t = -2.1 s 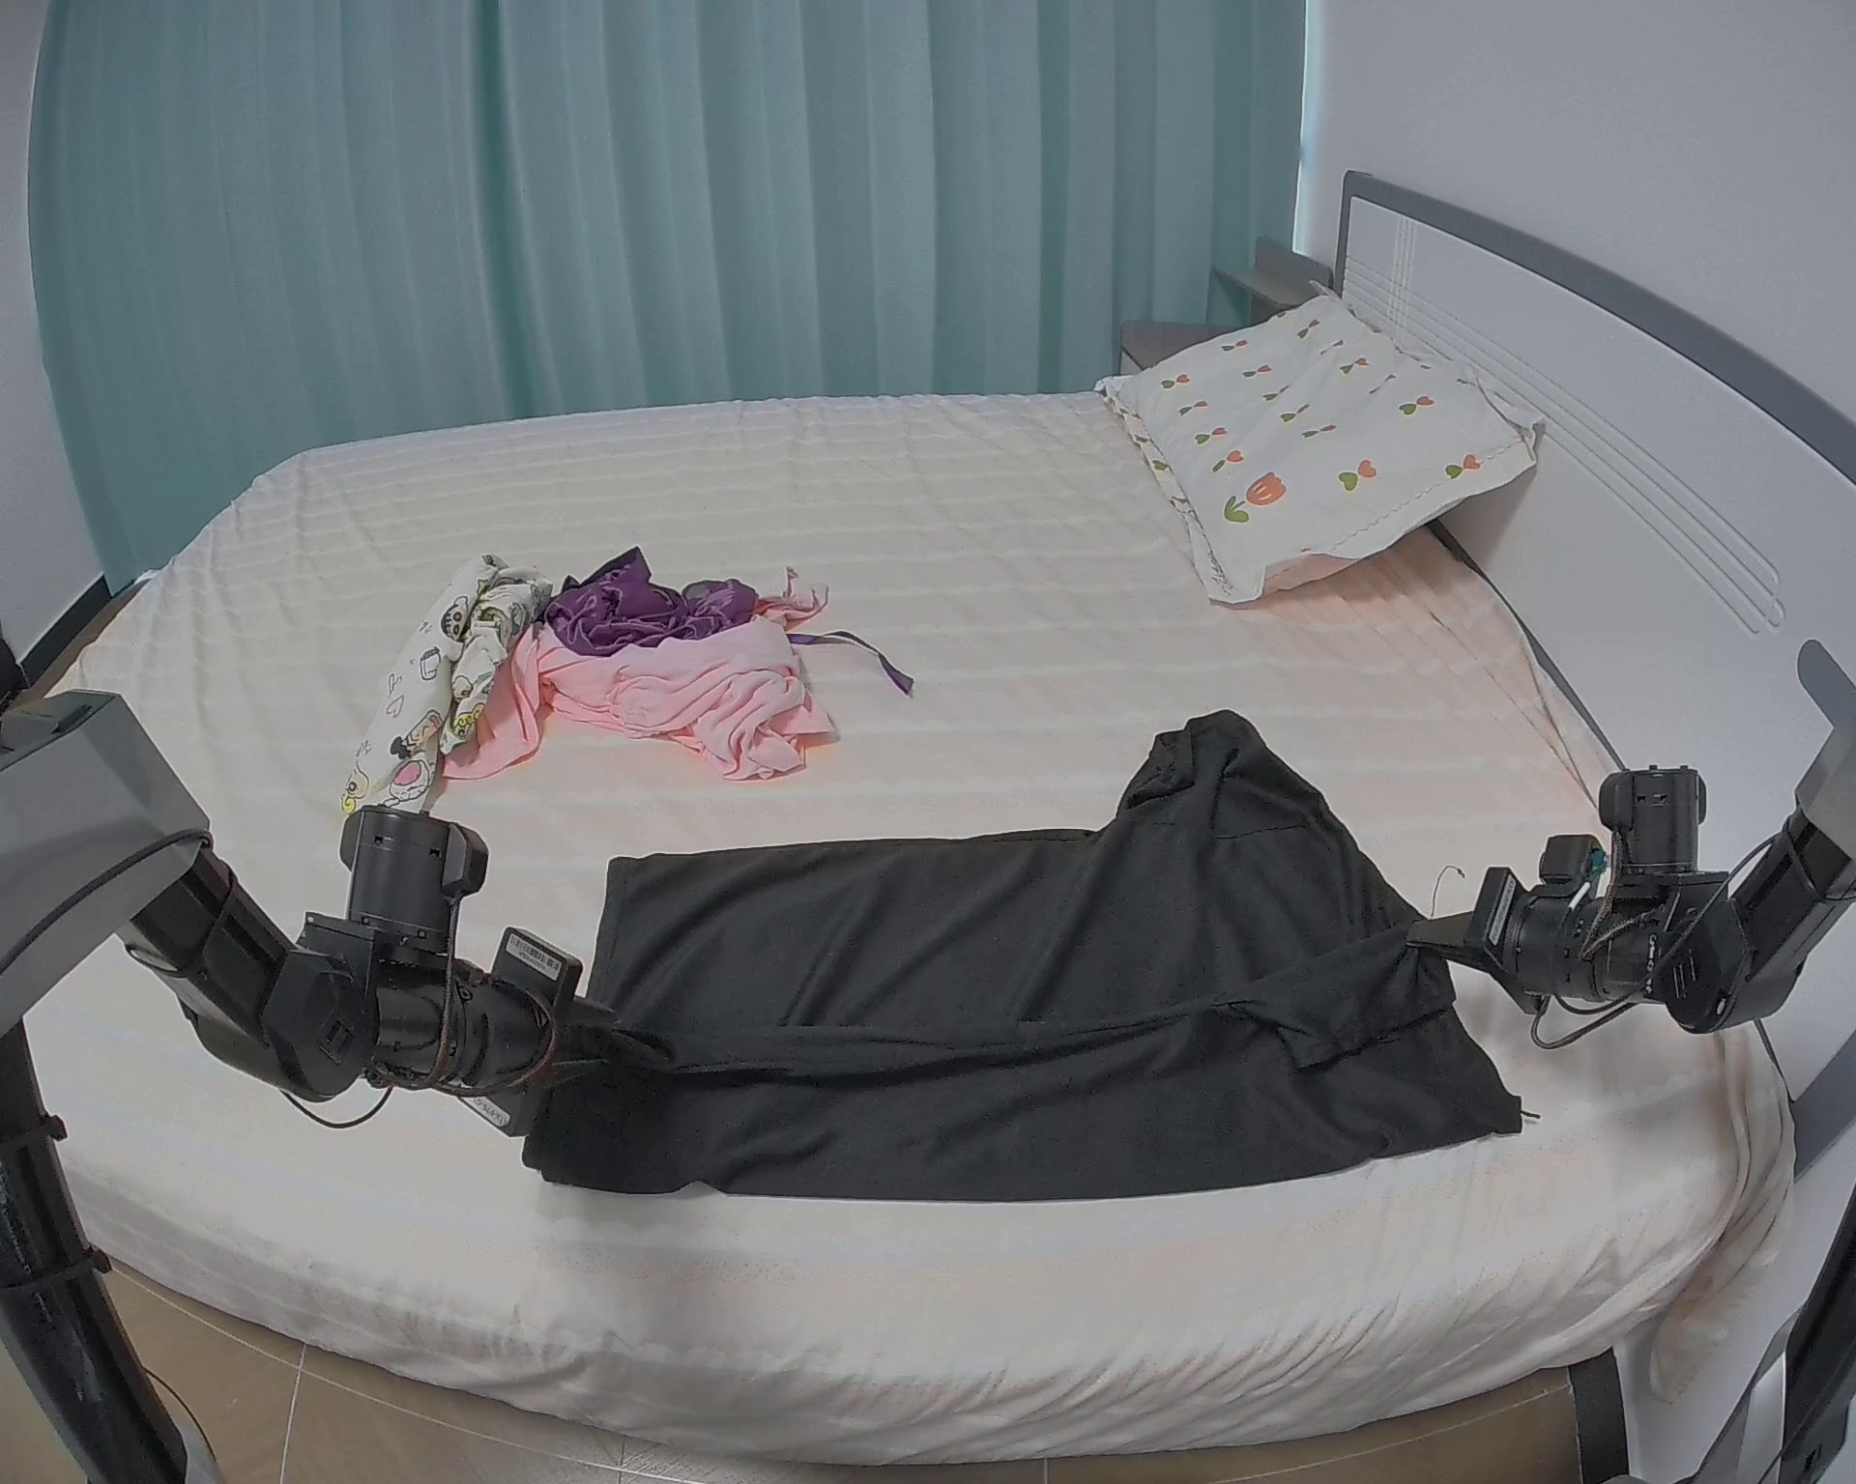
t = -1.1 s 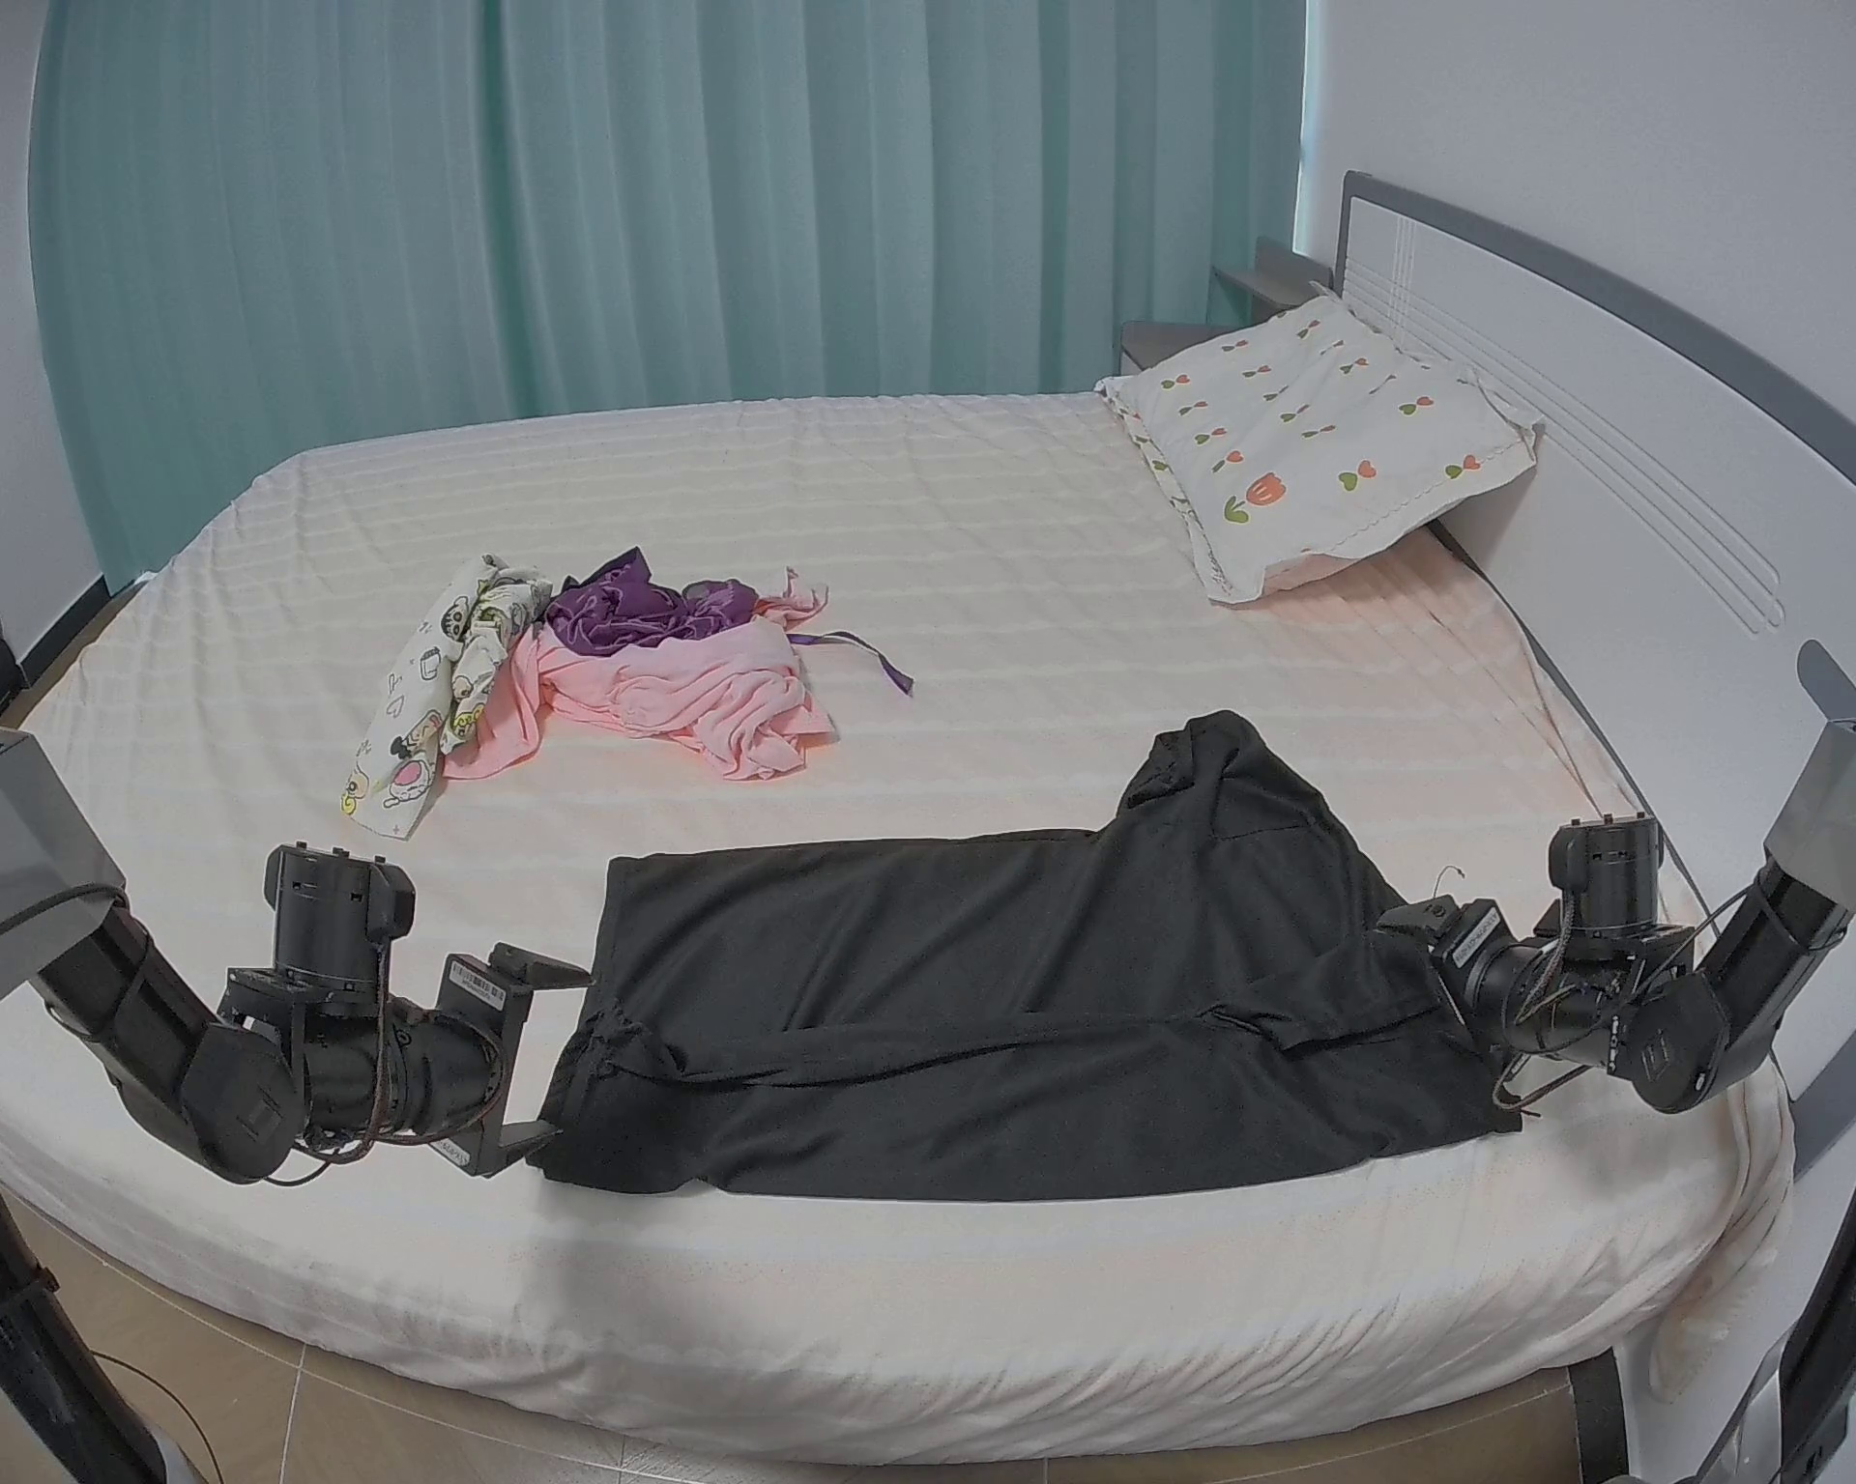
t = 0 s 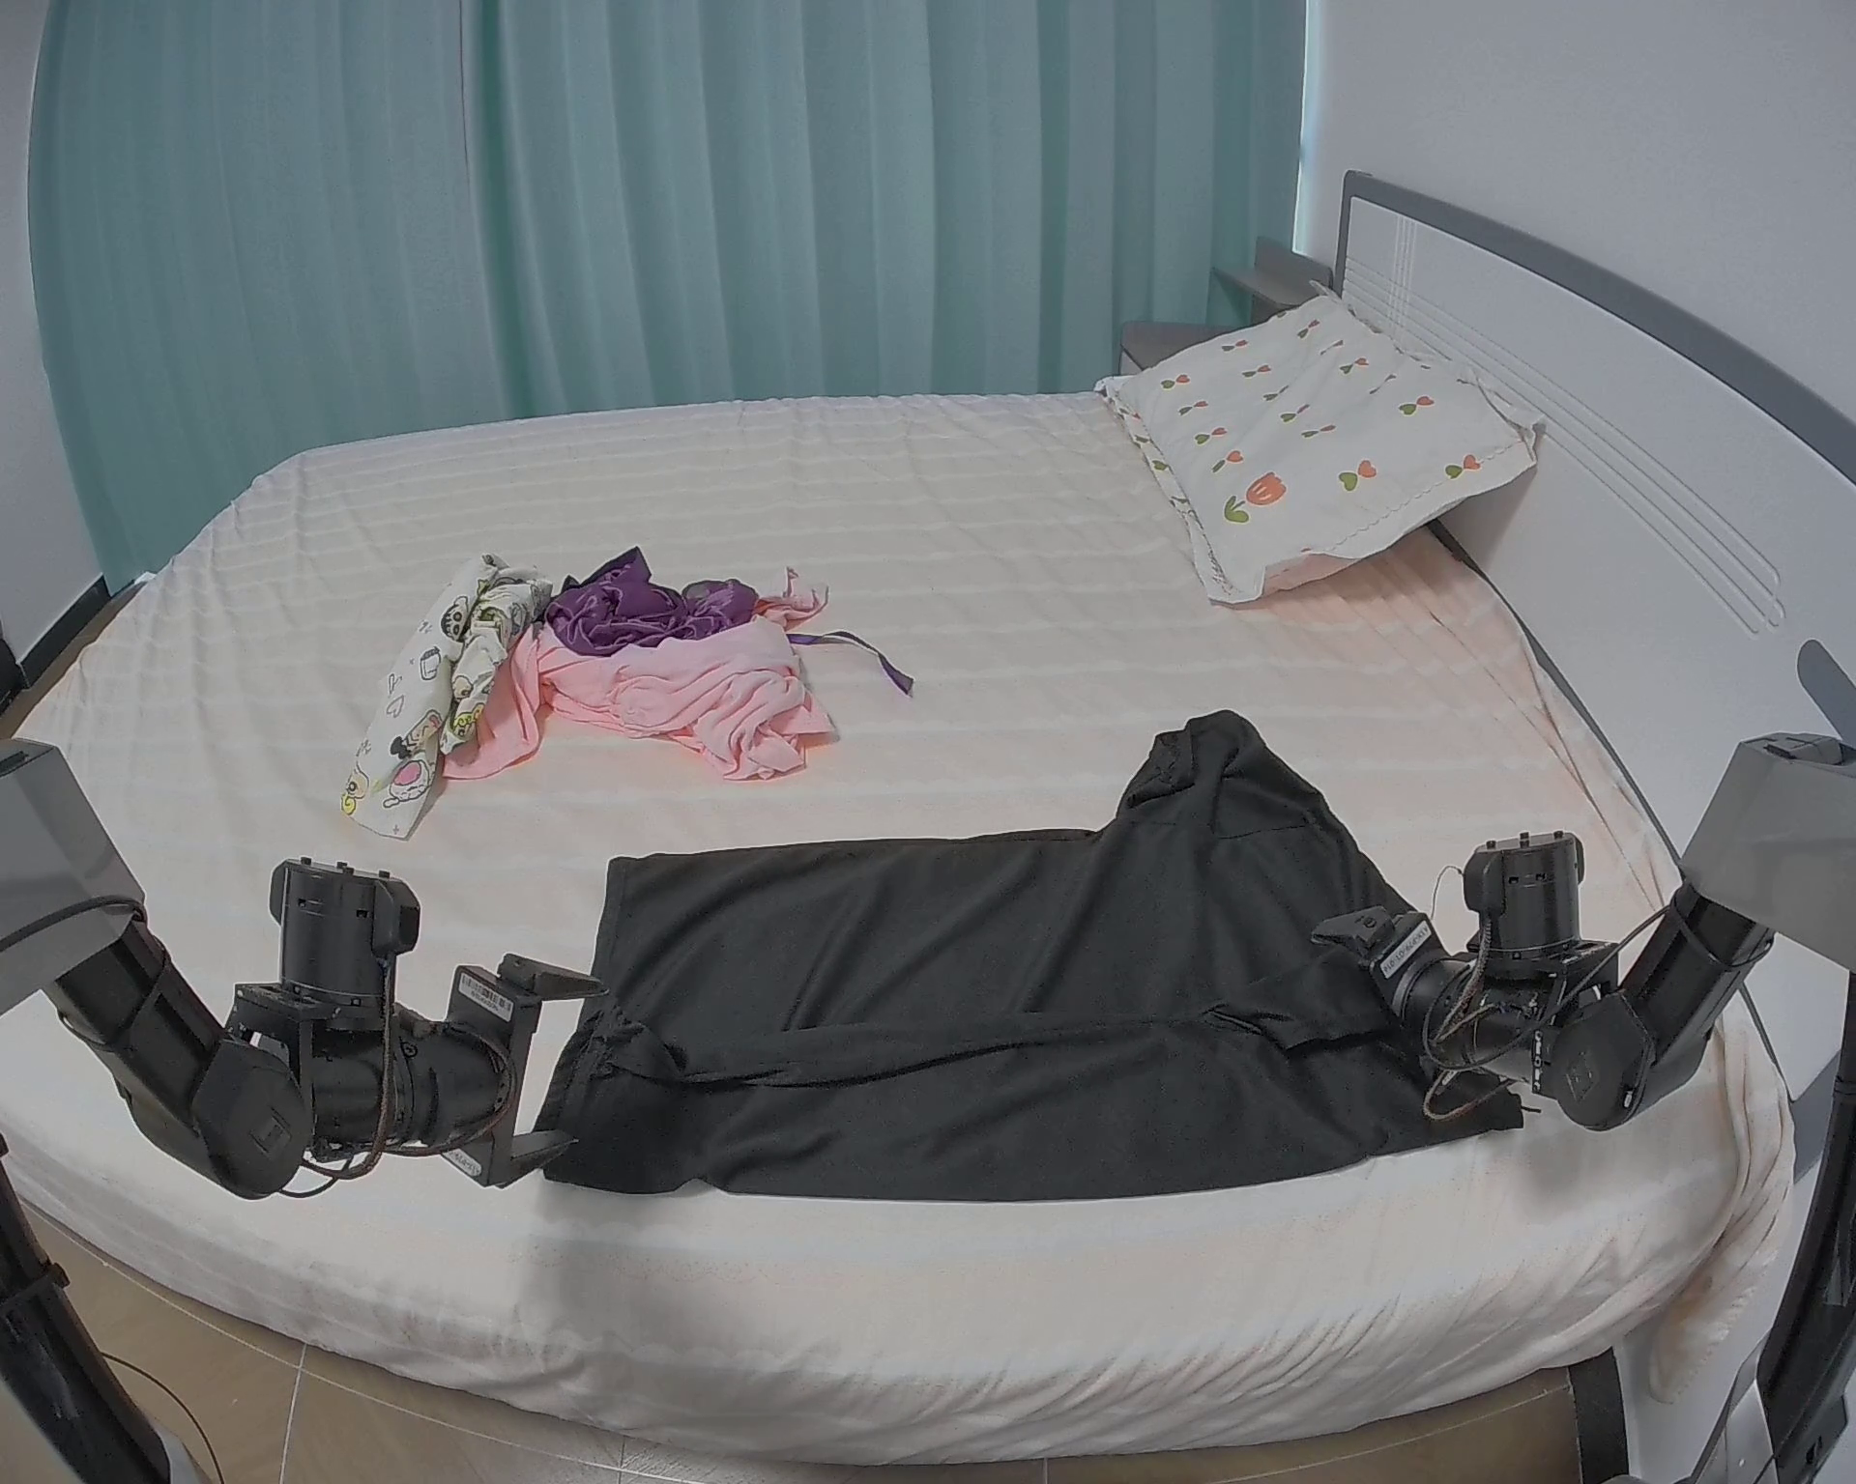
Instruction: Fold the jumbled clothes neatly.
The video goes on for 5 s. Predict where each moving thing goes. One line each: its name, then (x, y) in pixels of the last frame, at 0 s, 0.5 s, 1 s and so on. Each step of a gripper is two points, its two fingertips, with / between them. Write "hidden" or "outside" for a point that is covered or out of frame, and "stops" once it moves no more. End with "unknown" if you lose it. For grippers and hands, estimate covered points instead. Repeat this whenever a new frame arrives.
black T-shirt: (1044, 994) (1044, 994) (1044, 994) (1046, 997) (1047, 997) (1047, 997) (1047, 997) (1047, 997) (1047, 1019) (1047, 1042) (1047, 1064)
robot's left gripper: (570, 1134)/(602, 991) (570, 1138)/(602, 995) (570, 1142)/(602, 998) (570, 1144)/(602, 1002) (570, 1146)/(602, 1003) (571, 1147)/(604, 1004) (570, 1151)/(604, 1009) (574, 1158)/(608, 1016) (561, 1132)/(595, 986) (573, 1184)/(651, 1070) (586, 1162)/(671, 1053)
robot's right gripper: (1323, 932)/(1381, 1035) (1360, 989)/(1364, 994) (1375, 999)/(1379, 1004) (1403, 1071)/(1407, 1076) (1410, 1114)/(1419, 1123) (1377, 1072)/(1457, 1152) (1420, 985)/(1493, 1062) (1421, 987)/(1497, 1054) (1429, 990)/(1505, 1056) stops

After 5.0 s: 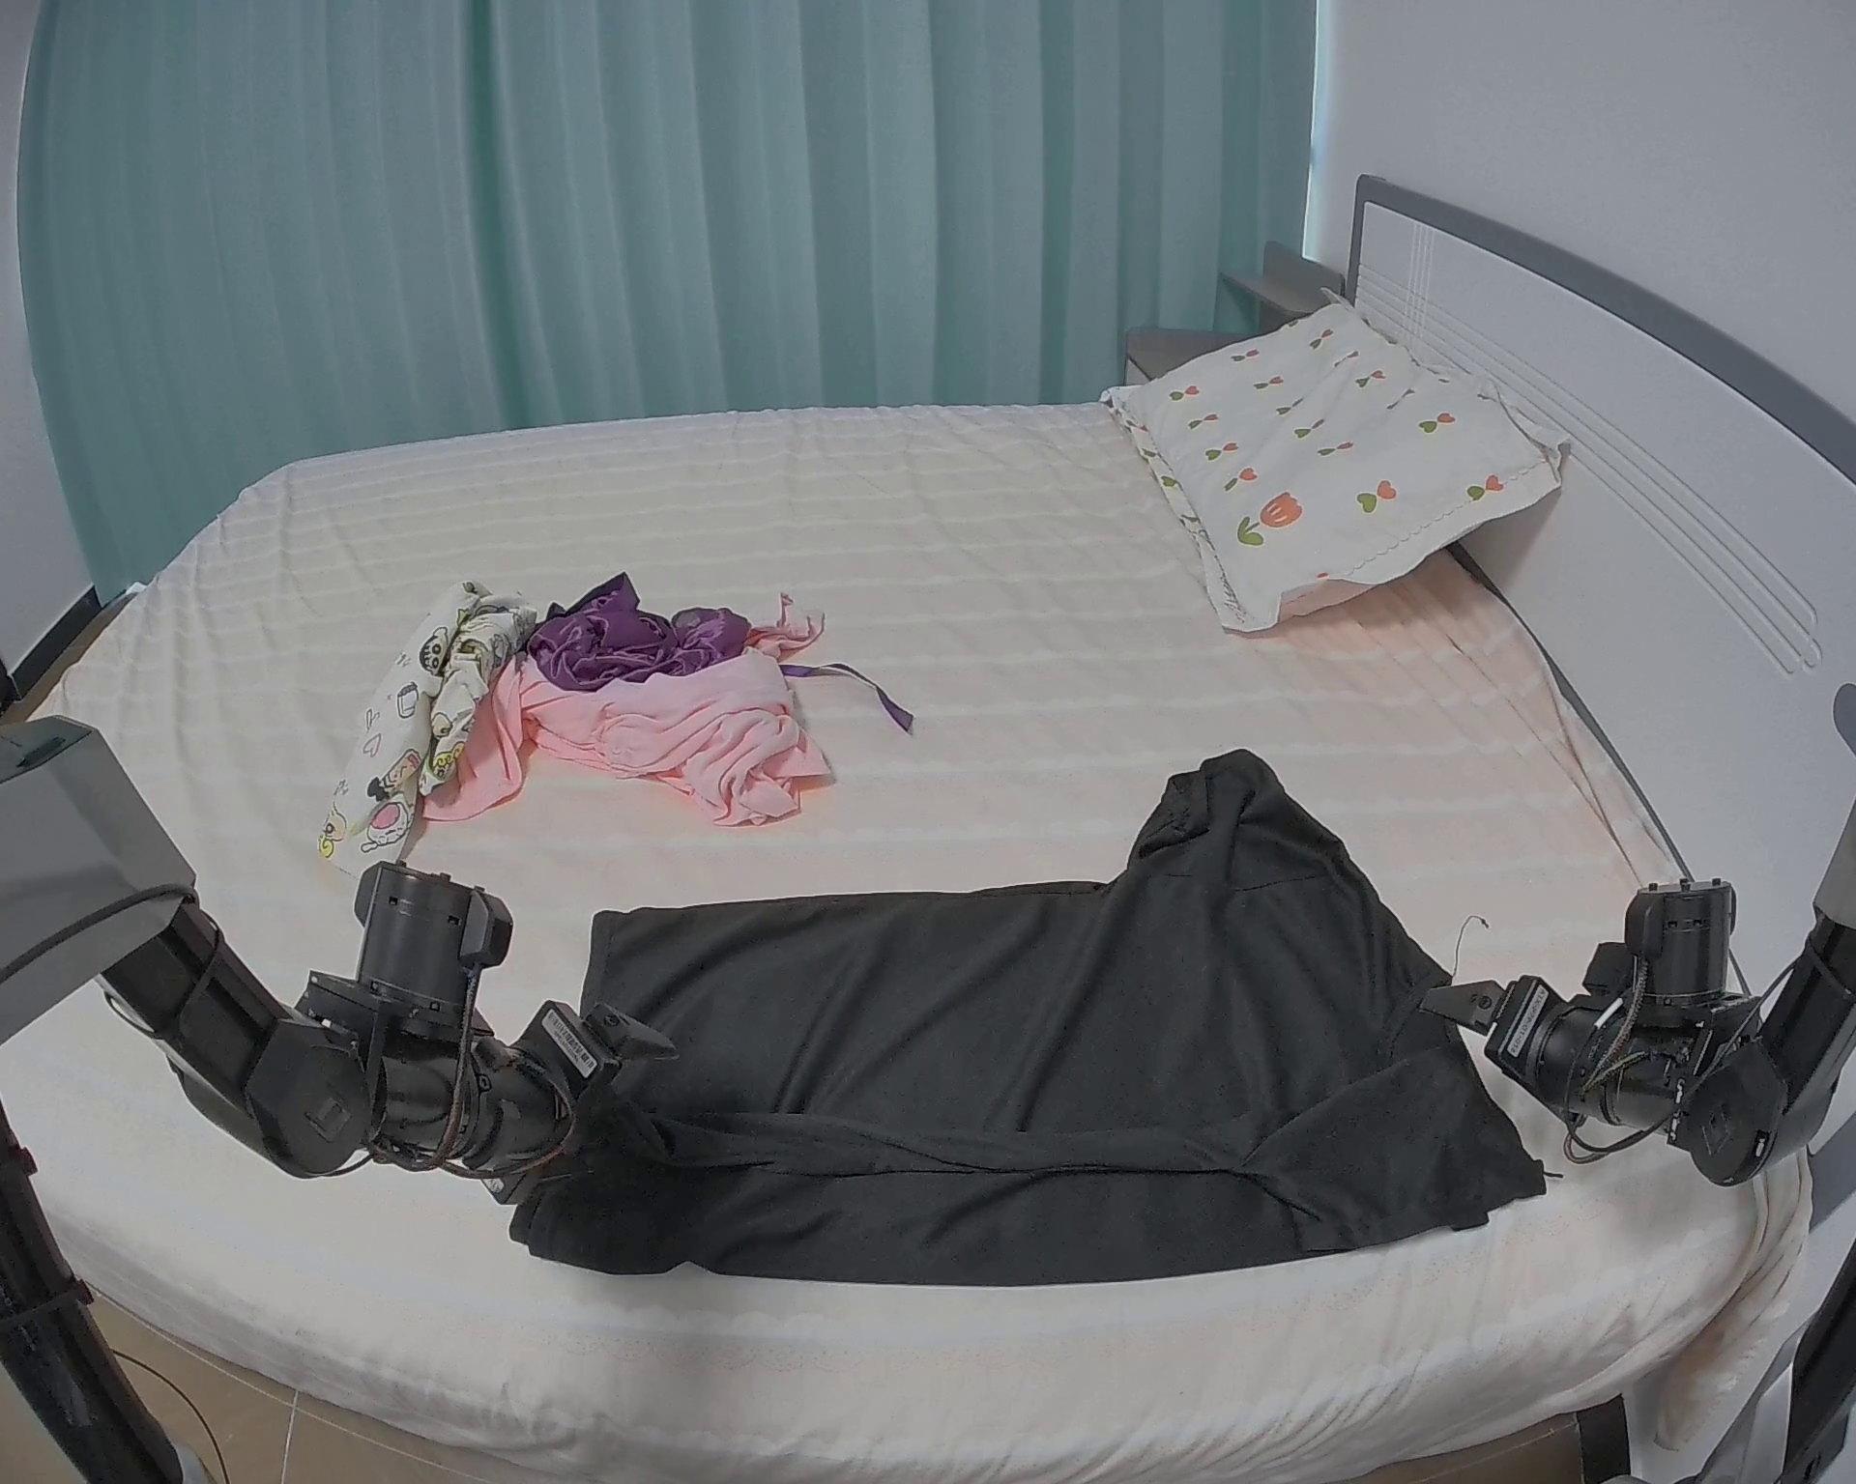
robot's left gripper: (586, 1162)/(671, 1053) (617, 1104)/(623, 1098) (597, 1096)/(602, 1088) (577, 1092)/(581, 1084) (576, 1095)/(580, 1087) (575, 1099)/(579, 1091) (575, 1098)/(579, 1090) (571, 1101)/(575, 1093) (561, 1112)/(565, 1104) (559, 1116)/(562, 1109) (543, 1152)/(580, 1074)
robot's right gripper: (1430, 999)/(1507, 1063) (1427, 1002)/(1502, 1066) (1413, 1017)/(1487, 1073) (1391, 1019)/(1462, 1053) (1381, 1023)/(1452, 1055) (1398, 1028)/(1468, 1062) (1420, 1042)/(1436, 1049) (1443, 1026)/(1446, 1028) (1451, 1002)/(1454, 1004) (1441, 989)/(1444, 991) (1427, 988)/(1452, 1007)

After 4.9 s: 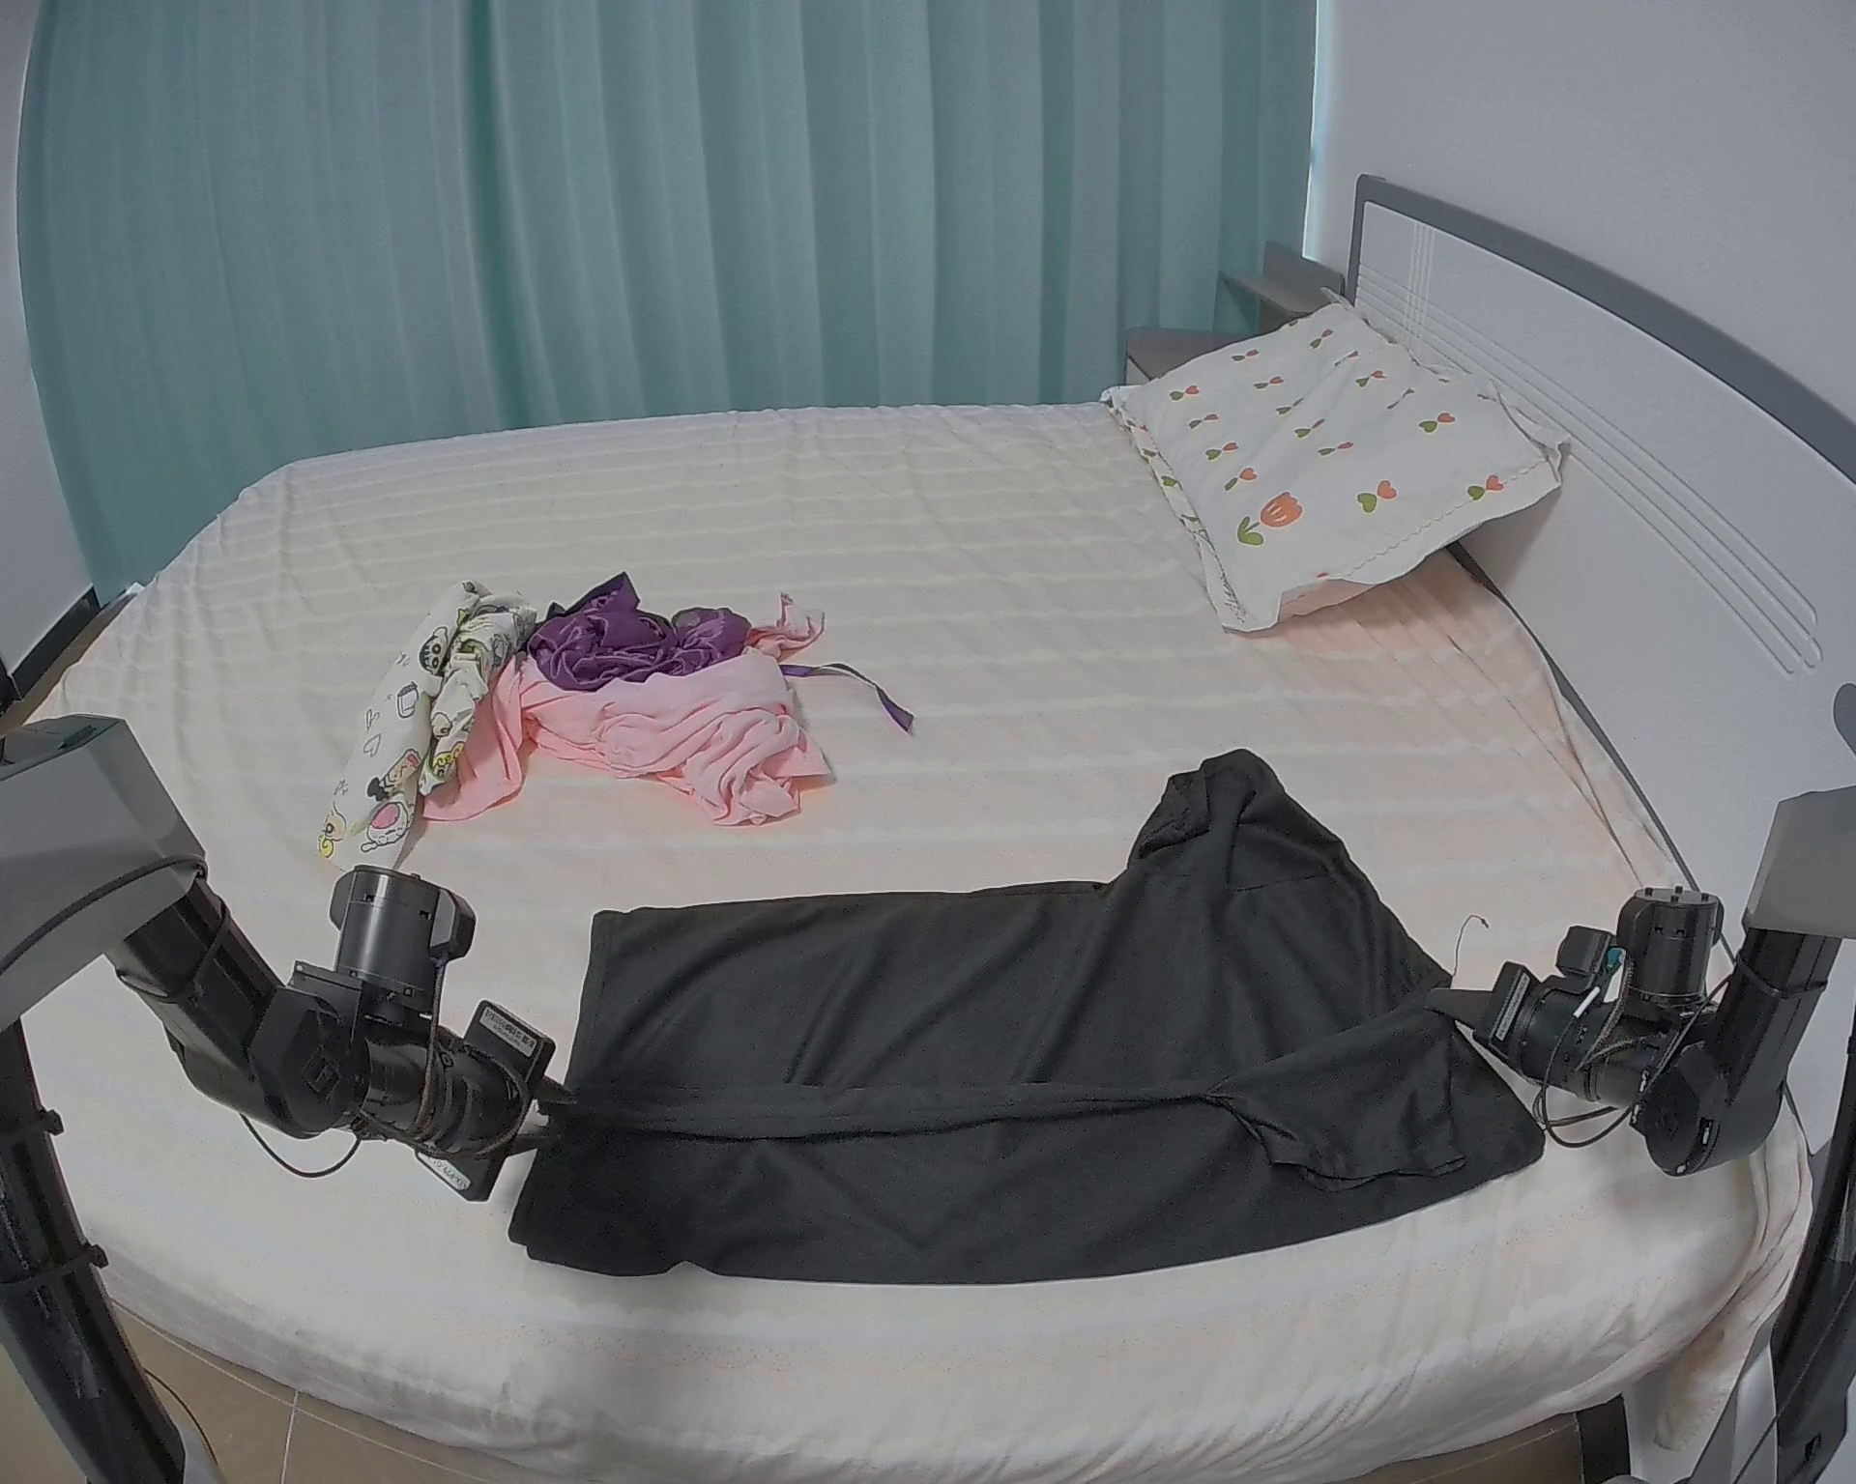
black T-shirt: (1044, 1061) (1044, 1061) (1044, 1064) (1044, 1083) (1044, 1113) stops
robot's left gripper: (554, 1129)/(568, 1098) (530, 1166)/(587, 1041) (509, 1130)/(559, 997) (502, 1123)/(548, 987) (516, 1100)/(566, 965) (532, 1038)/(613, 939) (572, 993)/(662, 923) (579, 982)/(674, 923) (610, 941)/(615, 937) (575, 910)/(580, 907) (568, 897)/(574, 893)
robot's right gripper: (1436, 994)/(1444, 1000) (1415, 968)/(1474, 1018) (1425, 953)/(1485, 1007) (1425, 950)/(1485, 1003) (1425, 951)/(1485, 1004) (1419, 961)/(1480, 1014) (1419, 962)/(1481, 1014) (1420, 962)/(1481, 1015) (1419, 964)/(1481, 1016) (1418, 958)/(1480, 1008) (1351, 879)/(1423, 915)

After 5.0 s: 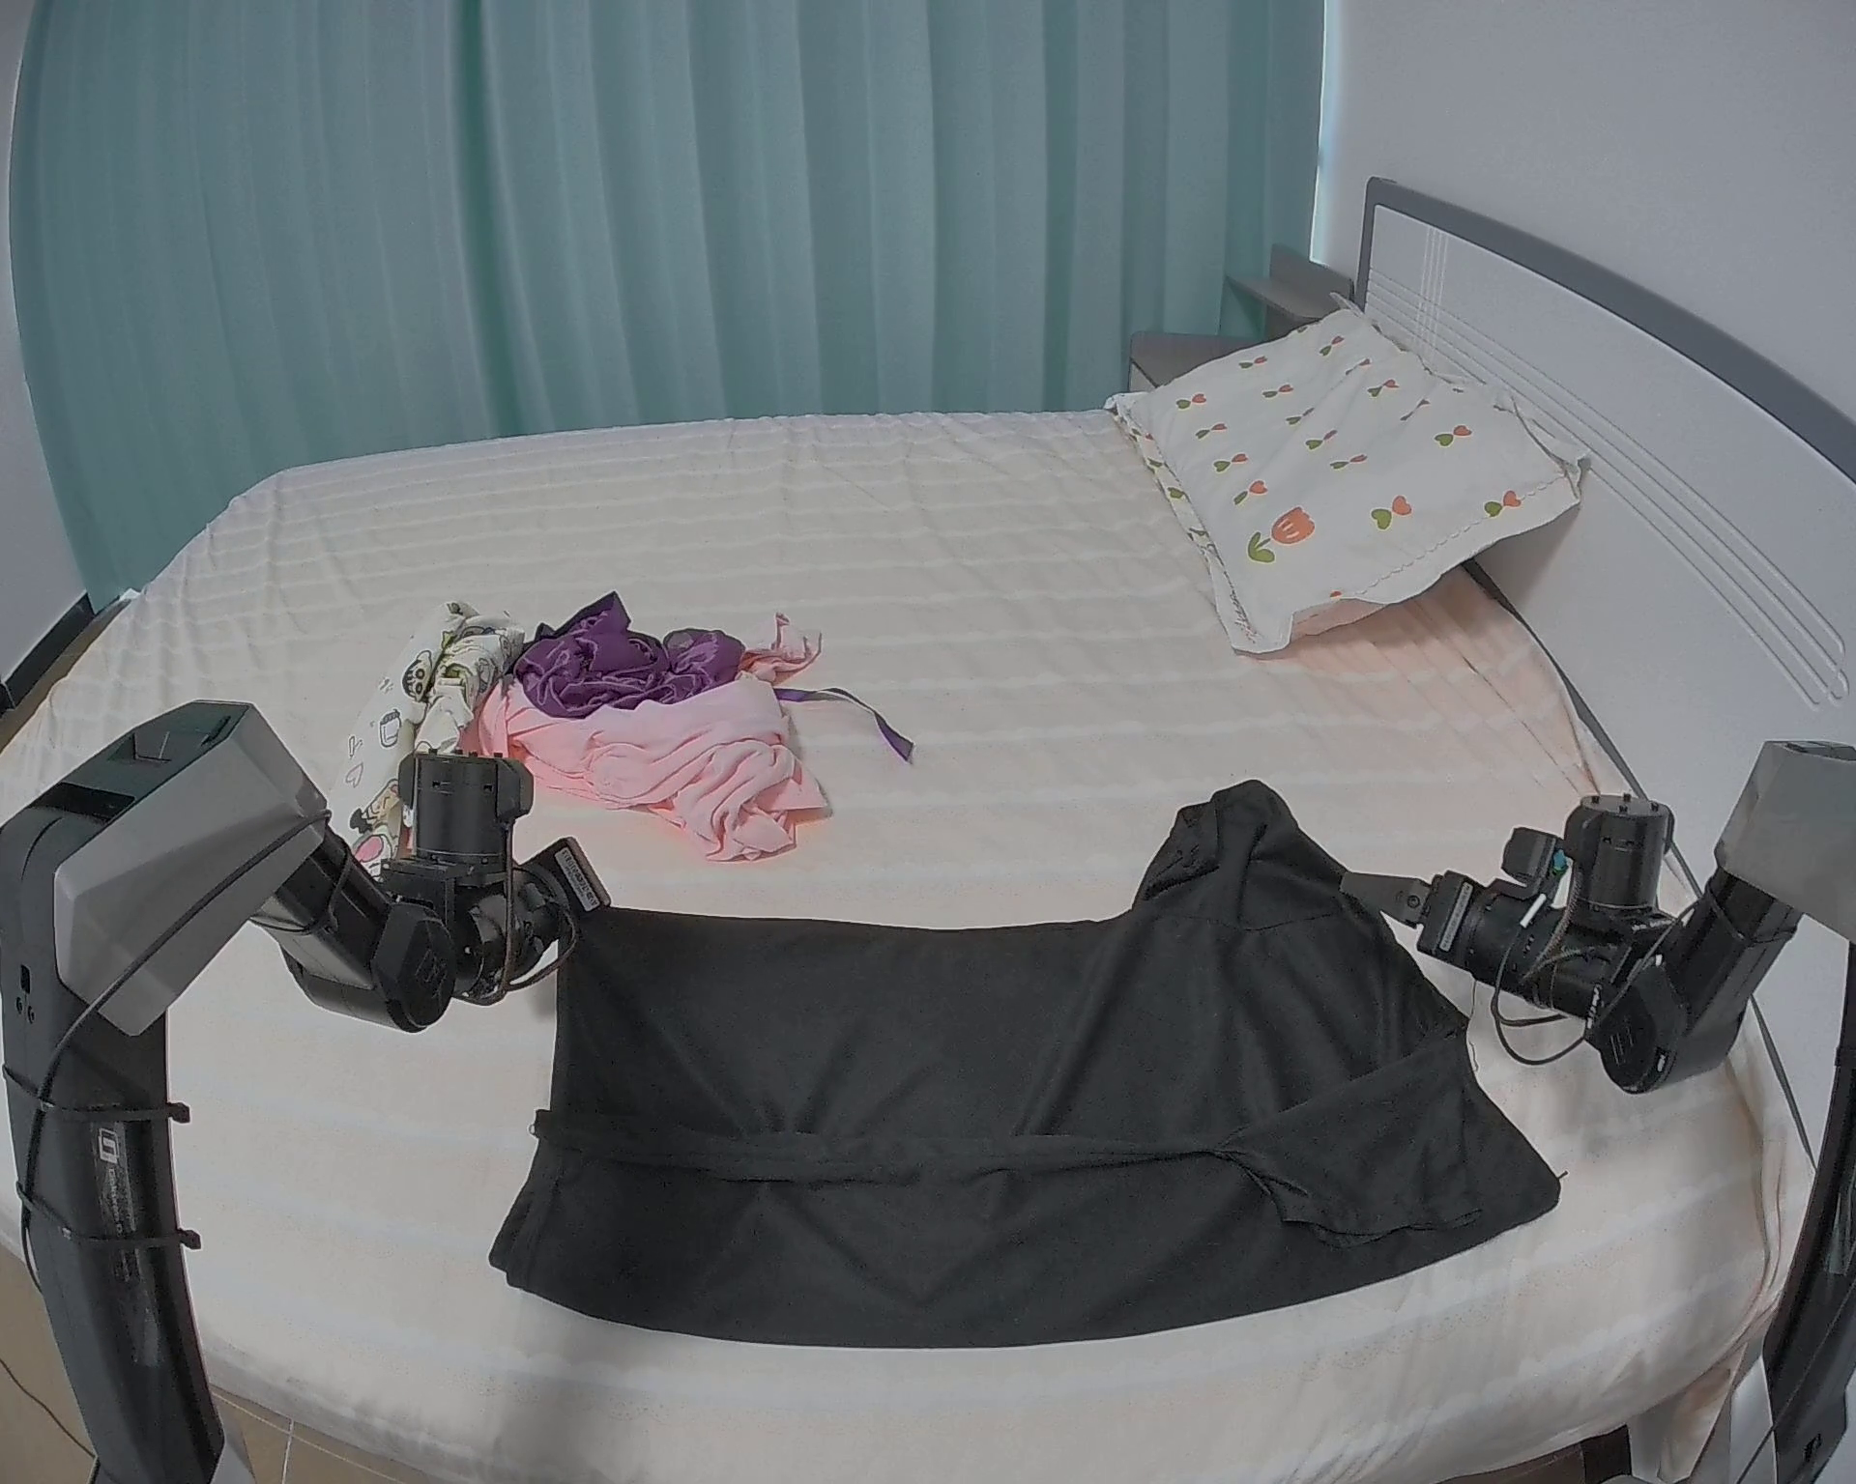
black T-shirt: (1035, 1104) (1038, 1107) (1038, 1104) (1036, 1099) (1026, 1087) (1024, 1089) (1026, 1117) (1031, 1148) stops
robot's left gripper: (568, 897)/(574, 893) (585, 908)/(591, 904) (583, 903)/(589, 899) (573, 896)/(579, 892) (539, 877)/(544, 873) (518, 878)/(523, 873) (503, 942)/(508, 937) (517, 1081)/(523, 1077) (507, 1142)/(571, 1101) (499, 1139)/(578, 1036) (509, 1133)/(568, 1013)
robot's right gripper: (1351, 879)/(1423, 915) (1297, 859)/(1376, 873) (1295, 862)/(1343, 872) (1365, 838)/(1368, 840) (1384, 801)/(1388, 803) (1388, 810)/(1391, 812) (1423, 871)/(1427, 873) (1458, 1003)/(1461, 1003) (1436, 1048)/(1487, 1048) (1451, 971)/(1511, 993) (1377, 943)/(1444, 979)

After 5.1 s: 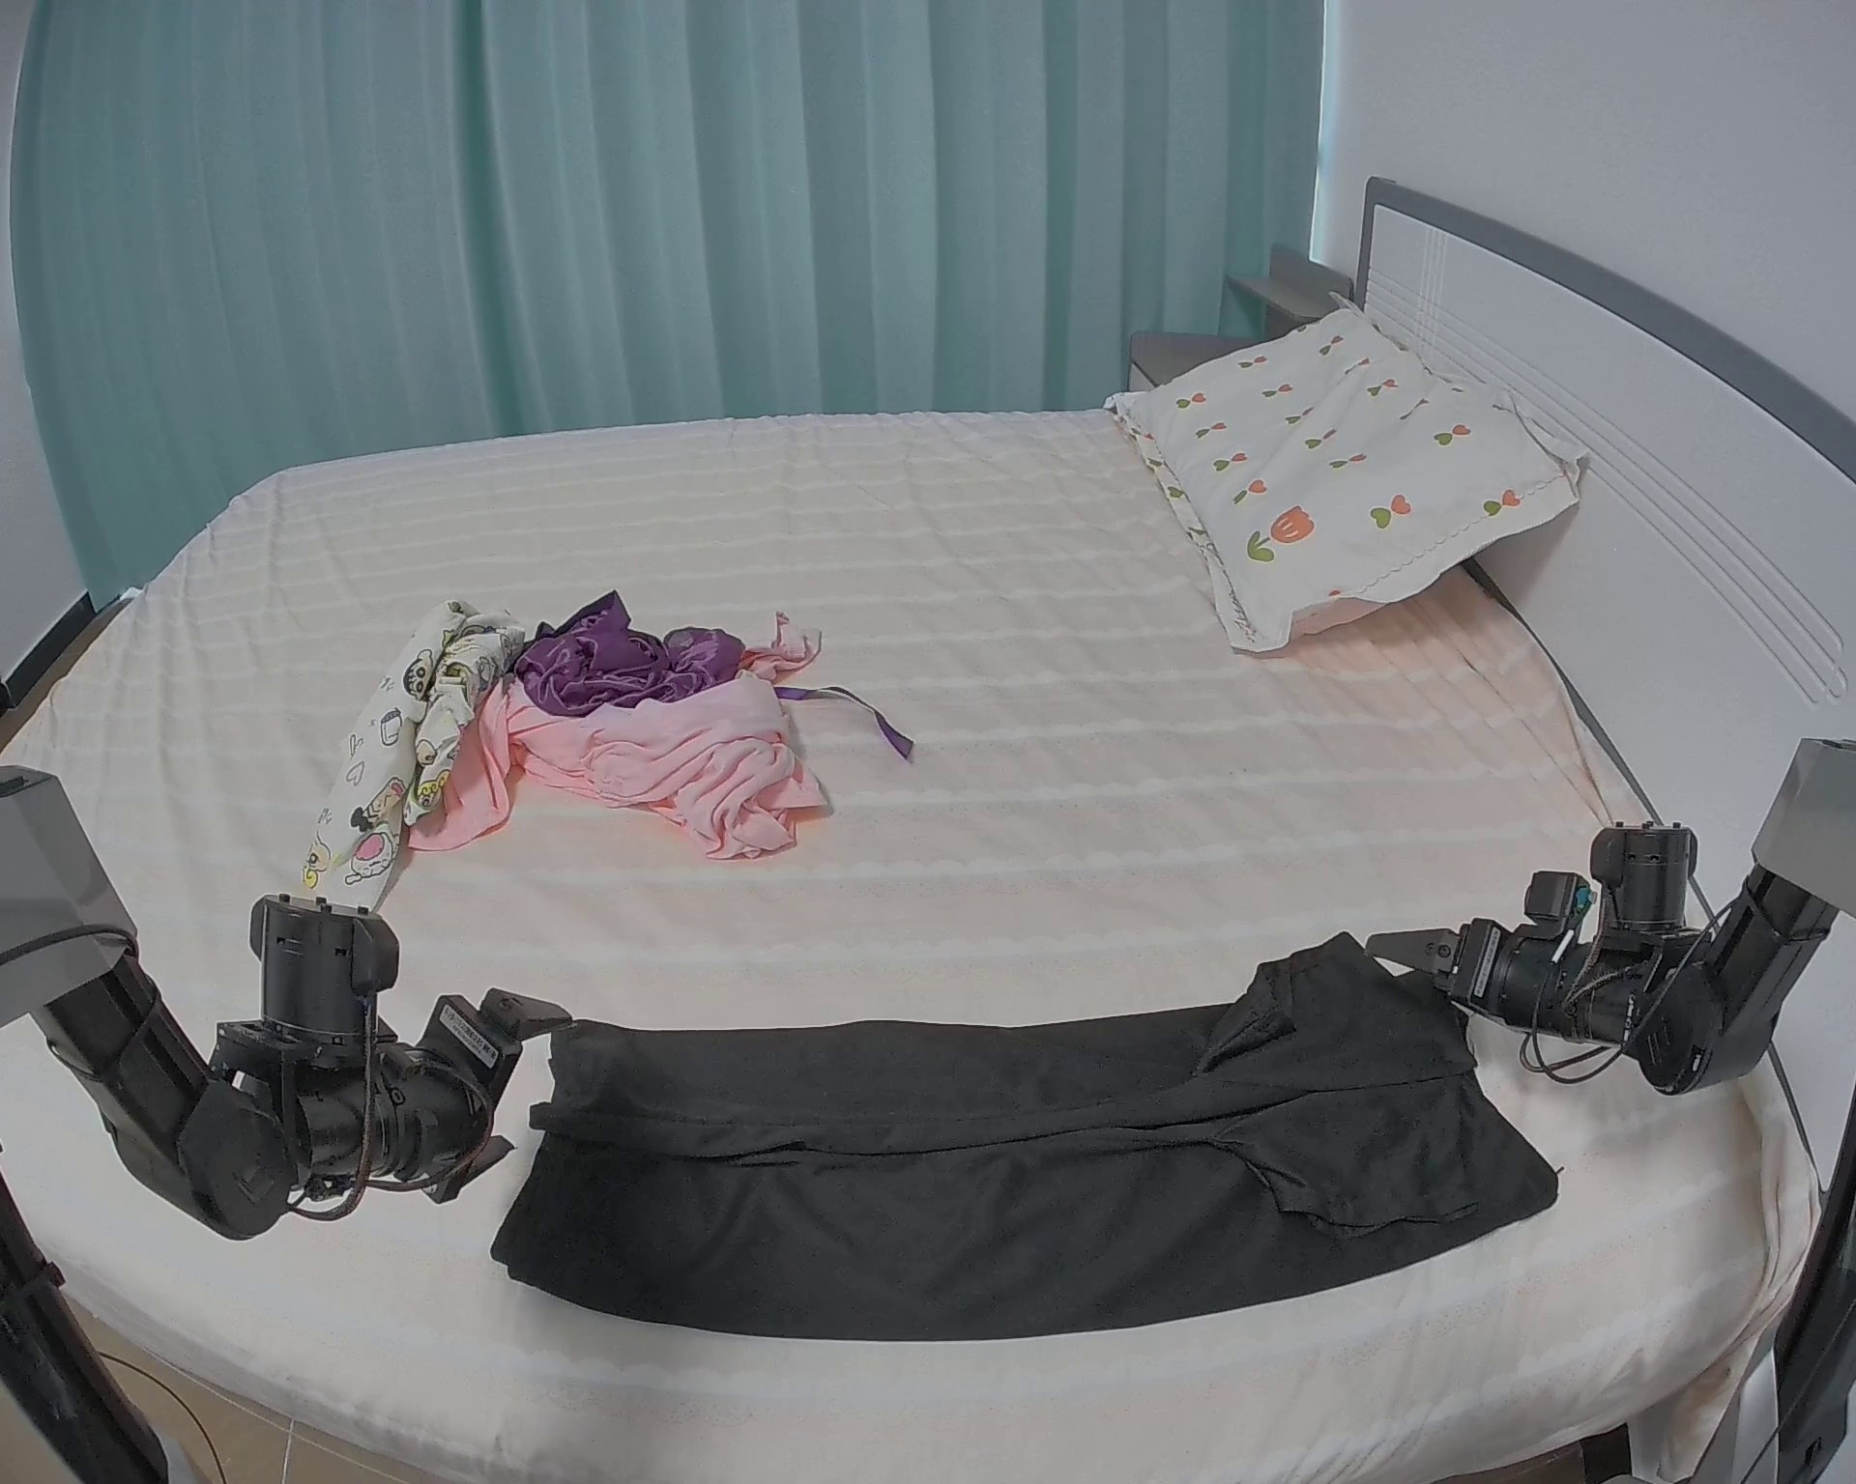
robot's left gripper: (510, 1140)/(569, 1021) (514, 1171)/(574, 1055) (520, 1163)/(575, 1043) (521, 1159)/(574, 1037) (521, 1163)/(574, 1042) (518, 1165)/(572, 1044) (511, 1135)/(555, 1007) (555, 1126)/(611, 1001) (573, 1143)/(648, 1022) (571, 1144)/(663, 1028) (643, 1187)/(738, 1073)
robot's right gripper: (1373, 941)/(1441, 977) (1369, 934)/(1436, 969) (1353, 951)/(1422, 985) (1360, 967)/(1428, 1001) (1419, 1021)/(1422, 1022) (1437, 1041)/(1441, 1041) (1414, 1000)/(1489, 1013) (1460, 917)/(1526, 982) (1462, 942)/(1523, 1022) (1459, 958)/(1521, 1037) (1459, 969)/(1522, 1046)

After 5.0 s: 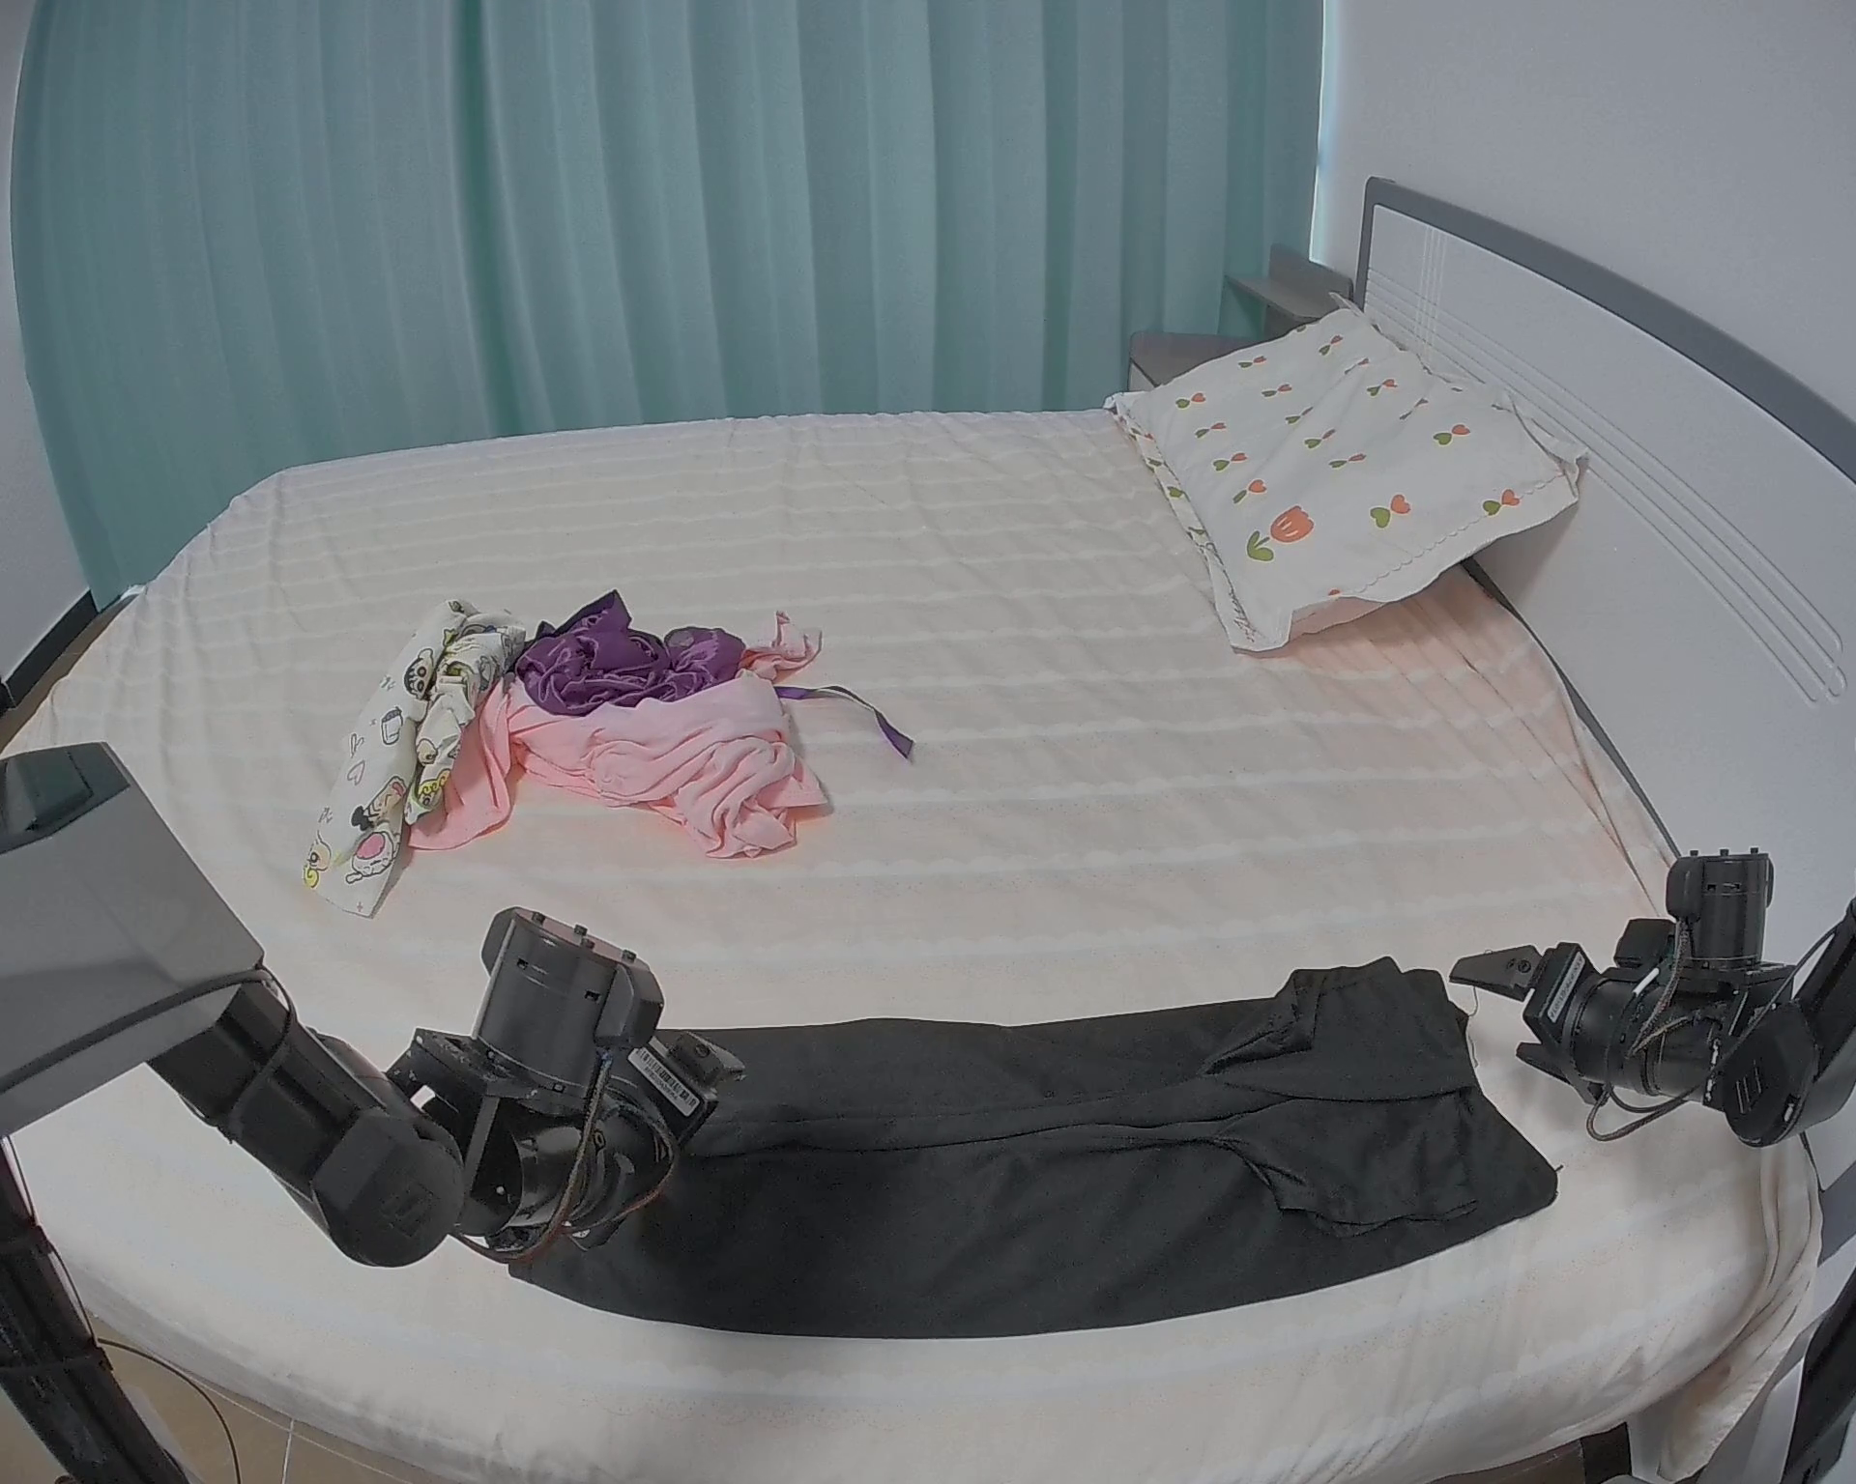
robot's left gripper: (643, 1187)/(738, 1073) (612, 1170)/(702, 1059) (624, 1109)/(630, 1103) (616, 1083)/(622, 1076) (617, 1070)/(623, 1064) (610, 1060)/(615, 1053) (606, 1058)/(612, 1051) (561, 1016)/(567, 1009) stops
robot's right gripper: (1459, 969)/(1522, 1046) (1463, 974)/(1527, 1050) (1439, 1020)/(1512, 1094) (1391, 1027)/(1466, 1111) (1378, 995)/(1448, 1084) (1402, 1036)/(1421, 1059) (1435, 1059)/(1439, 1063) (1435, 1000)/(1439, 1005) (1424, 1004)/(1449, 1035) (1366, 958)/(1435, 1056) (1320, 985)/(1399, 1076)

